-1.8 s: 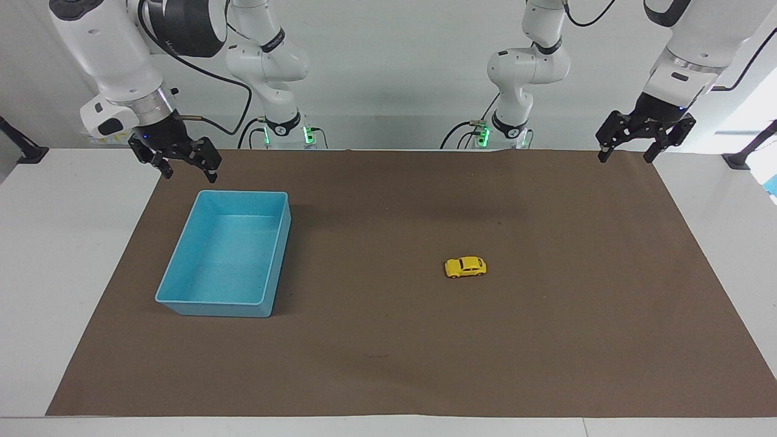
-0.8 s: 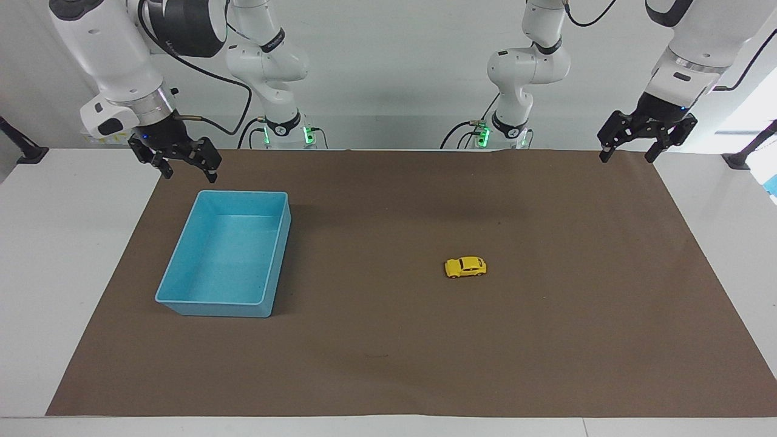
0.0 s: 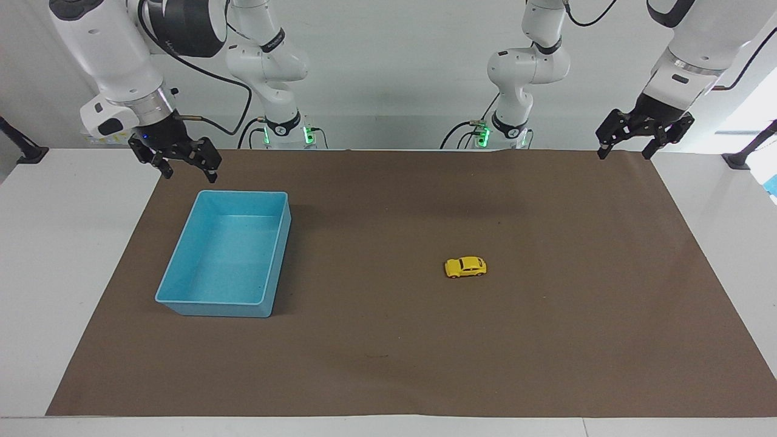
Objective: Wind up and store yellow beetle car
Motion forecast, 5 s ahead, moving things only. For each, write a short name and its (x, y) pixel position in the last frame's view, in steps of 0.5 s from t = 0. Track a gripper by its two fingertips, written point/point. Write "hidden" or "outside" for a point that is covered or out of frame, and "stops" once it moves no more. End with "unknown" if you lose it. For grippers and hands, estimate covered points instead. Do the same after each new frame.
robot's left gripper: (604, 156)/(646, 155) (603, 156)/(644, 155) (606, 161)/(640, 150) (596, 165)/(621, 147) (590, 168)/(603, 144) (581, 182)/(575, 152) (575, 208)/(559, 178) (515, 234)/(499, 204) (477, 264)/(465, 234) (475, 276)/(465, 247) (477, 281)/(467, 252)

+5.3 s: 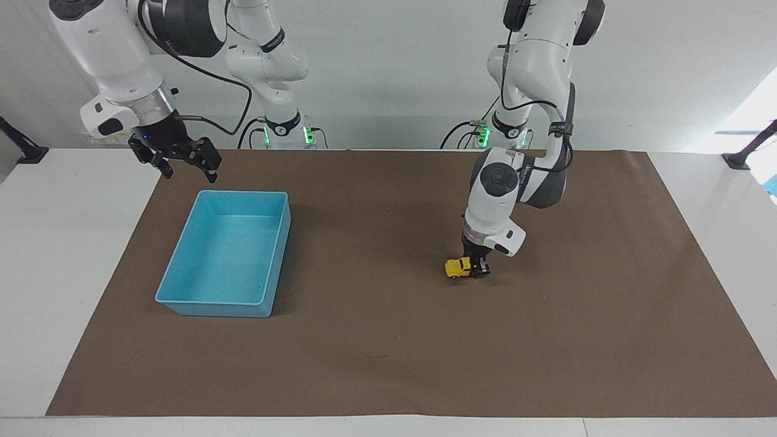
yellow beetle toy car: (466, 267) (465, 268) (468, 268) (480, 269) (507, 271) (492, 272) (412, 271) (335, 271) (306, 272) stops
robot's left gripper: (475, 278)/(468, 258) (473, 275)/(468, 262) (484, 276)/(480, 262) (505, 277)/(501, 264) (516, 278)/(512, 264) (536, 291)/(523, 262) (534, 290)/(521, 261) (539, 294)/(525, 264) (545, 295)/(529, 265) (572, 290)/(551, 261) (606, 268)/(586, 240)

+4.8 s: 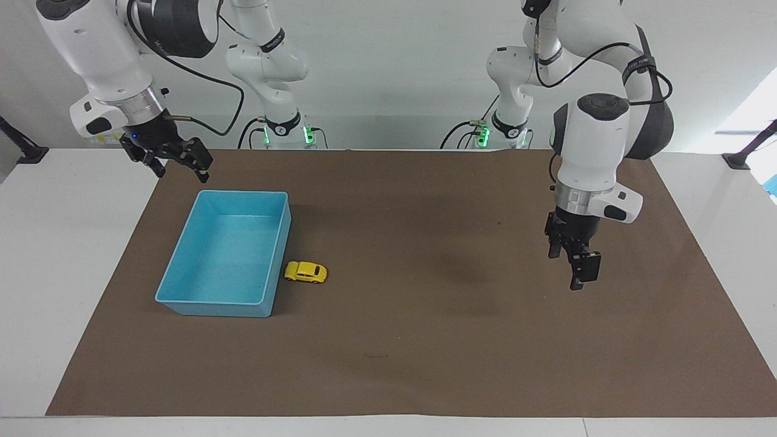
robot's left gripper: (596, 274)/(576, 246) (620, 256)/(606, 229) (627, 244)/(631, 219) (617, 235)/(640, 213) (613, 221)/(649, 206) (602, 208)/(642, 201) (604, 180)/(647, 178) (597, 175)/(640, 175) (600, 175)/(643, 174) (599, 169)/(643, 168) (595, 156)/(638, 156)
robot's right gripper: (167, 175)/(207, 179) (167, 174)/(207, 179) (172, 177)/(213, 181) (185, 191)/(227, 193) (217, 203)/(255, 212) (243, 205)/(272, 223) (261, 212)/(279, 237) (268, 223)/(275, 254) (287, 237)/(286, 270) (310, 253)/(307, 285) (312, 255)/(309, 285)

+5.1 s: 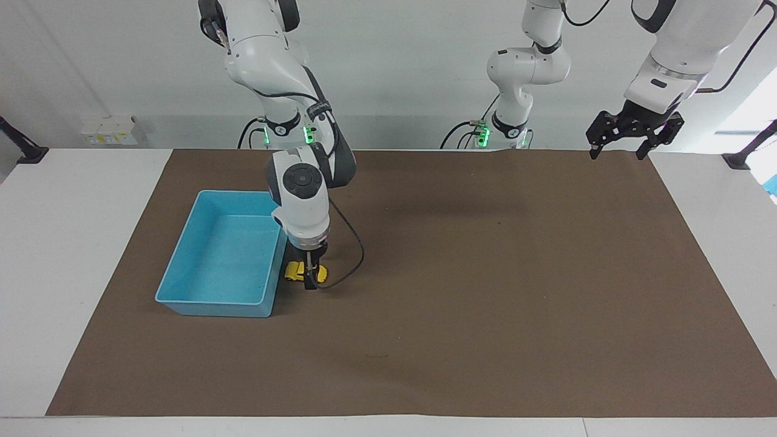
yellow beetle toy car: (306, 272) (305, 272) (304, 272) (318, 268) (326, 264) (338, 253) (328, 245) (303, 237) (278, 231) (260, 226) (240, 221)
robot's right gripper: (309, 256)/(307, 286) (307, 265)/(305, 282) (304, 267)/(302, 281) (321, 262)/(321, 277) (340, 256)/(341, 270) (331, 247)/(333, 261) (324, 234)/(327, 248) (312, 229)/(317, 243) (277, 224)/(284, 237) (260, 219)/(271, 229) (235, 215)/(250, 223)

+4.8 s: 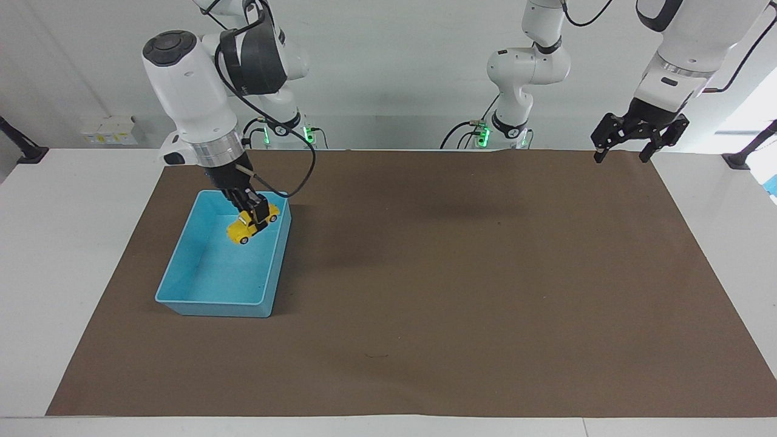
yellow beetle toy car: (253, 223) (218, 217) (205, 216) (188, 214) (194, 220) (204, 233) (217, 243) (228, 248) (236, 252) (239, 258) (237, 263)
robot's right gripper: (245, 216)/(258, 226) (218, 212)/(235, 218) (192, 210)/(211, 213) (183, 206)/(203, 207) (187, 207)/(207, 208) (198, 224)/(217, 225) (208, 237)/(227, 238) (225, 245)/(243, 245) (232, 251)/(249, 250) (232, 251)/(257, 249) (215, 245)/(251, 242)

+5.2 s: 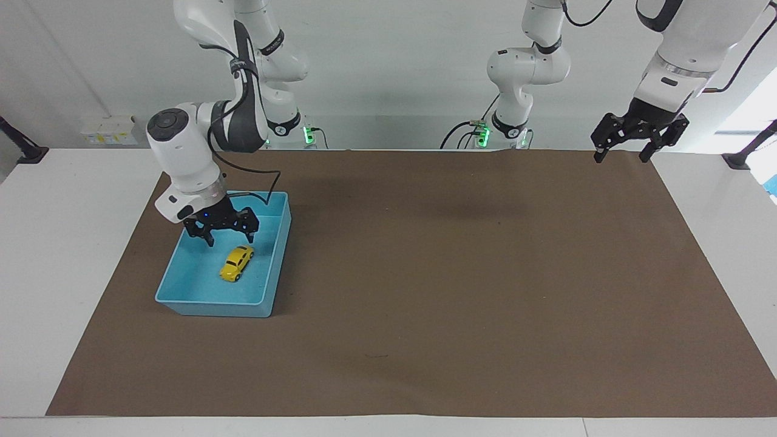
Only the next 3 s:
robot's right gripper: (210, 242)/(247, 239) (186, 228)/(226, 226) (176, 213)/(218, 212) (177, 197)/(219, 196) (172, 183)/(215, 182) (170, 177)/(213, 176) (170, 174)/(213, 174)

